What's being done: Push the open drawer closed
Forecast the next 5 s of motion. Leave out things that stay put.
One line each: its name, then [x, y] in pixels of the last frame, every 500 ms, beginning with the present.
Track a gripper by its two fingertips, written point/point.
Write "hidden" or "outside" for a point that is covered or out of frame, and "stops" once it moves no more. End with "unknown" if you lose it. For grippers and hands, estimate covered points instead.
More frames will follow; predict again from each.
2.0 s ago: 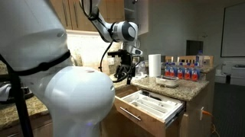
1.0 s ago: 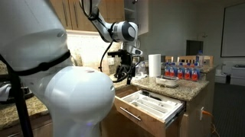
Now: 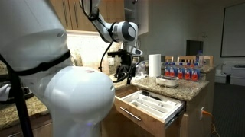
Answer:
wooden drawer with metal handle: [146, 109] [146, 109] [146, 109] [146, 109] [146, 109] [146, 109] [147, 109] [148, 108] [150, 108] stops
gripper: [128, 84]/[119, 82] [129, 84]/[121, 82] [129, 92]/[121, 89] [128, 101]/[119, 97] [128, 107]/[120, 103] [131, 109]/[123, 104] [134, 110]/[127, 105] [136, 110]/[129, 106] [139, 109]/[132, 105] [142, 108]/[134, 105] [145, 106]/[137, 104]

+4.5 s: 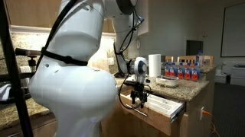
wooden drawer with metal handle: [150, 108] [152, 107] [153, 107] [154, 106] [155, 106] [156, 105] [156, 105] [156, 105] [157, 105] stops
gripper: [142, 108]/[134, 105] [145, 106]/[137, 104] [149, 105]/[140, 103] [150, 107]/[142, 105] [151, 106]/[143, 103] [151, 106]/[144, 102] [151, 106]/[144, 102] [152, 106]/[145, 102] [153, 105]/[146, 101] [155, 103]/[148, 100] [157, 101]/[150, 97]

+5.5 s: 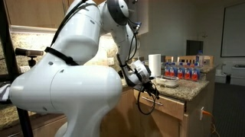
gripper: [158, 99]/[151, 96] [159, 100]/[152, 98] [161, 101]/[154, 98] [163, 100]/[156, 98] [164, 100]/[156, 98] [164, 99]/[156, 98] [164, 99]/[156, 98] [159, 99]/[152, 98] [147, 99]/[141, 97] [138, 98]/[132, 97] [132, 97]/[126, 96]

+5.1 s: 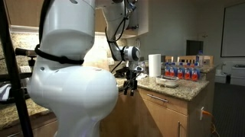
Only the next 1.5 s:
gripper: [132, 96]/[126, 95] [128, 94]/[122, 92] [125, 90]/[117, 89] [124, 89]/[116, 88]

